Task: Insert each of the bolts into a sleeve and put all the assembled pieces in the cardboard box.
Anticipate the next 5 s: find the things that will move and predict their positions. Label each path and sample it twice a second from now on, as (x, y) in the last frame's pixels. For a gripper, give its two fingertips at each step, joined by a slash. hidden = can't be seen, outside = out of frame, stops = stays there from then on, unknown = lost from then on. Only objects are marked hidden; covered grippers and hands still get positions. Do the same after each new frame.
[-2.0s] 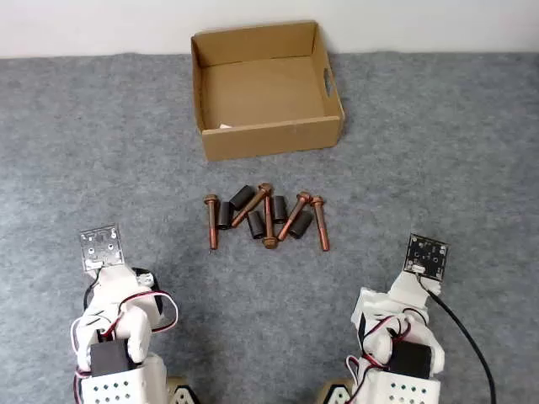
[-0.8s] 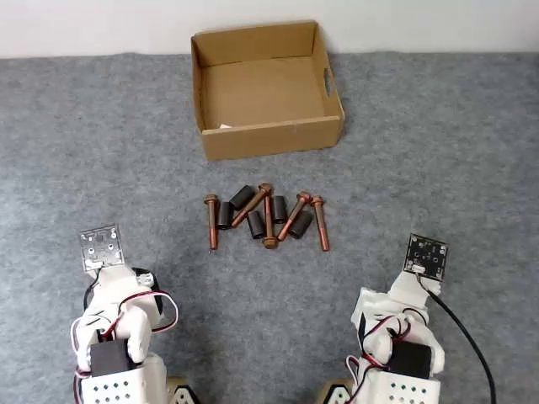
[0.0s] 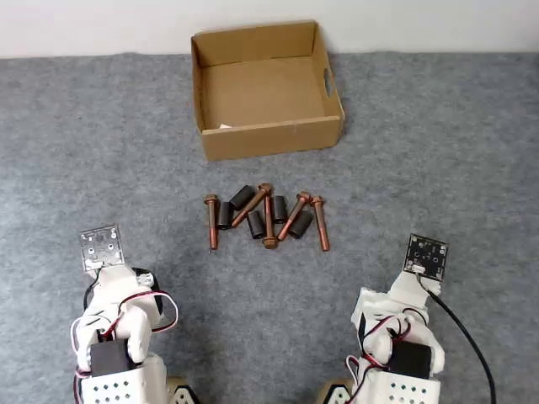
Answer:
right gripper: (371, 312)/(379, 315) (371, 312)/(379, 315) (371, 312)/(379, 315) (371, 304)/(379, 306) (360, 246)/(369, 246) (322, 223)/(335, 225) (294, 220)/(314, 223) (292, 227)/(311, 229) (299, 229)/(318, 231) (297, 229)/(315, 231) (297, 228)/(314, 232)

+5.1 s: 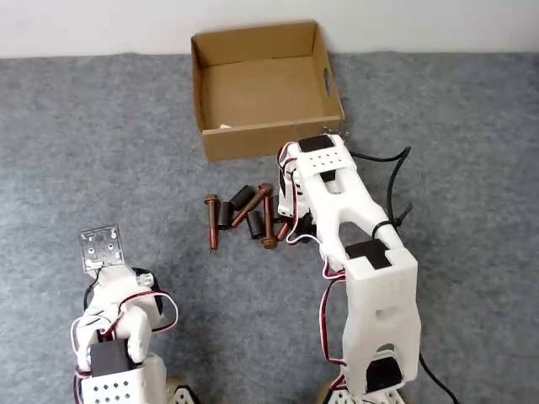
black sleeve: (305, 226) (311, 211) (324, 208) hidden hidden hidden hidden hidden hidden hidden hidden
copper bolt: (212, 221) (212, 221) (212, 221) (212, 221) (212, 221) (212, 221) (212, 221) (212, 221) (212, 221) (211, 221) (201, 221)
left gripper: (141, 300)/(150, 300) (141, 300)/(150, 300) (141, 296)/(150, 296) (140, 284)/(148, 284) (149, 267)/(160, 267) (158, 251)/(171, 251) (171, 236)/(188, 236) (184, 221)/(206, 222) (195, 210)/(220, 211) (201, 212)/(219, 214) (197, 213)/(209, 215)
right gripper: (297, 228)/(313, 232) (302, 210)/(319, 215) (326, 213)/(343, 222) (365, 243)/(381, 255) (373, 258)/(390, 270) (382, 272)/(398, 284) (384, 271)/(400, 284) (386, 270)/(403, 283) (387, 269)/(404, 283) (387, 269)/(404, 283) (388, 262)/(405, 275)

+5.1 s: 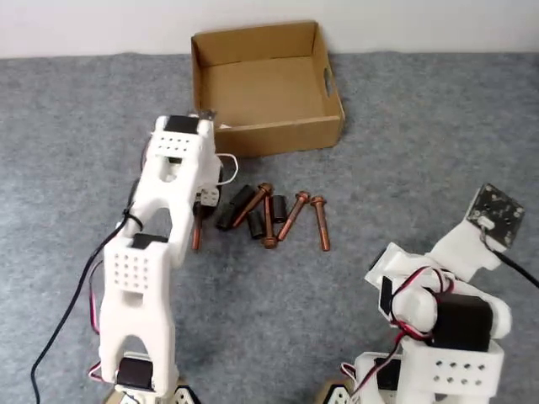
black sleeve: hidden hidden (360, 251) (316, 254) (262, 259) (239, 258) (239, 256) (239, 257) (240, 258) (292, 242) (344, 226)
copper bolt: (199, 221) (175, 201) (151, 182) (167, 195) (193, 217) (207, 227) (224, 238) (235, 248) (237, 255) (291, 237) (344, 219)
left gripper: (195, 213)/(206, 215) (167, 192)/(181, 192) (139, 172)/(156, 169) (148, 186)/(169, 182) (167, 208)/(192, 203) (179, 218)/(206, 214) (204, 228)/(227, 229) (216, 233)/(242, 242) (211, 230)/(248, 247) (173, 236)/(195, 245) (135, 242)/(143, 243)
right gripper: (388, 260)/(405, 273) (369, 256)/(389, 264) (350, 252)/(374, 255) (304, 257)/(326, 252) (250, 265)/(271, 251) (227, 264)/(246, 245) (226, 262)/(246, 242) (227, 263)/(246, 242) (227, 263)/(246, 242) (279, 242)/(300, 231) (331, 221)/(355, 221)

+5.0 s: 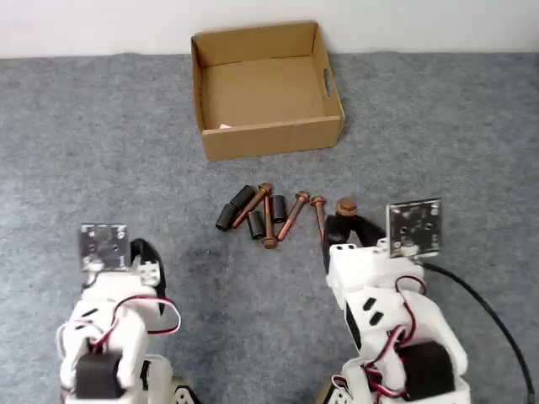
black sleeve: (344, 226) (336, 157) (310, 96) (291, 78) hidden hidden hidden hidden hidden hidden hidden
copper bolt: (344, 219) (336, 152) (310, 92) (291, 74) (283, 87) (278, 97) (276, 98) (276, 100) hidden hidden (276, 100)
left gripper: (135, 242)/(143, 243) (149, 280)/(158, 280) (152, 286)/(160, 286) stops
right gripper: (331, 221)/(355, 221) (323, 156)/(346, 155) (300, 100)/(319, 98) (283, 84)/(300, 82) (278, 98)/(295, 96) (277, 111)/(298, 107) (279, 114)/(305, 110) (283, 129)/(306, 126) (270, 164)/(291, 162) (262, 190)/(283, 188) (262, 211)/(283, 209)

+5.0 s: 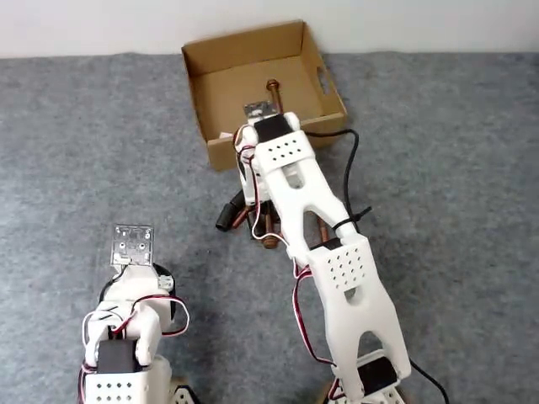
black sleeve: (279, 209) (285, 209) (287, 208) (287, 208) (287, 194) (313, 197) (364, 231) (397, 271) (408, 279) stops
copper bolt: (321, 222) (326, 222) (329, 223) (331, 223) (332, 223) hidden (332, 223) stops
left gripper: (152, 286)/(160, 286) (152, 286)/(160, 286) (152, 286)/(160, 286) (152, 286)/(160, 286) (152, 286)/(160, 286) (152, 286)/(160, 286) (151, 271)/(159, 272) (163, 236)/(173, 237) (228, 210)/(242, 212) (265, 198)/(282, 202) (296, 200)/(313, 204)
right gripper: (262, 211)/(283, 209) (274, 211)/(296, 208) (277, 210)/(297, 207) (278, 209)/(296, 207) (278, 195)/(296, 193) (304, 196)/(323, 197) (353, 228)/(373, 235) (382, 268)/(405, 278) (396, 274)/(417, 288) stops

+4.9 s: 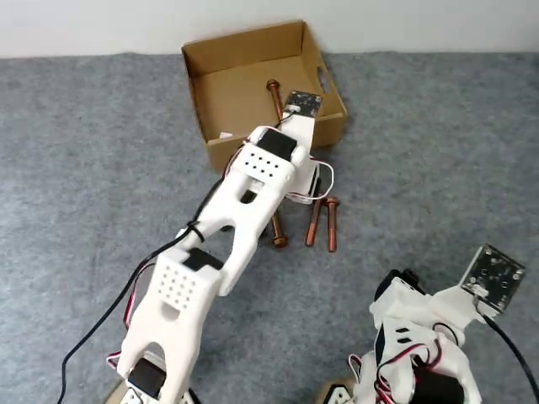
black sleeve: (408, 279) (408, 279) (408, 279) (408, 279) (408, 279) (391, 277) (360, 274) (301, 265) (249, 276) (239, 278) (239, 278)
copper bolt: (314, 218) (314, 218) (311, 217) (306, 203) (305, 180) (259, 206) (217, 223) (202, 226) (208, 236) (215, 248) (221, 259)
left gripper: (292, 199)/(309, 203) (307, 206)/(323, 210) (306, 209)/(319, 212) (303, 194)/(314, 198) (302, 169)/(314, 173) (256, 192)/(270, 196) (211, 217)/(227, 220) (191, 220)/(207, 221) (192, 228)/(213, 229) (197, 240)/(219, 242) (204, 254)/(226, 257)
right gripper: (396, 274)/(417, 288) (396, 274)/(417, 288) (396, 274)/(417, 288) (396, 274)/(417, 288) (396, 274)/(417, 288) (378, 273)/(401, 284) (347, 272)/(370, 279) (289, 269)/(311, 263) (236, 281)/(255, 265) (226, 284)/(243, 265) (226, 284)/(243, 265)

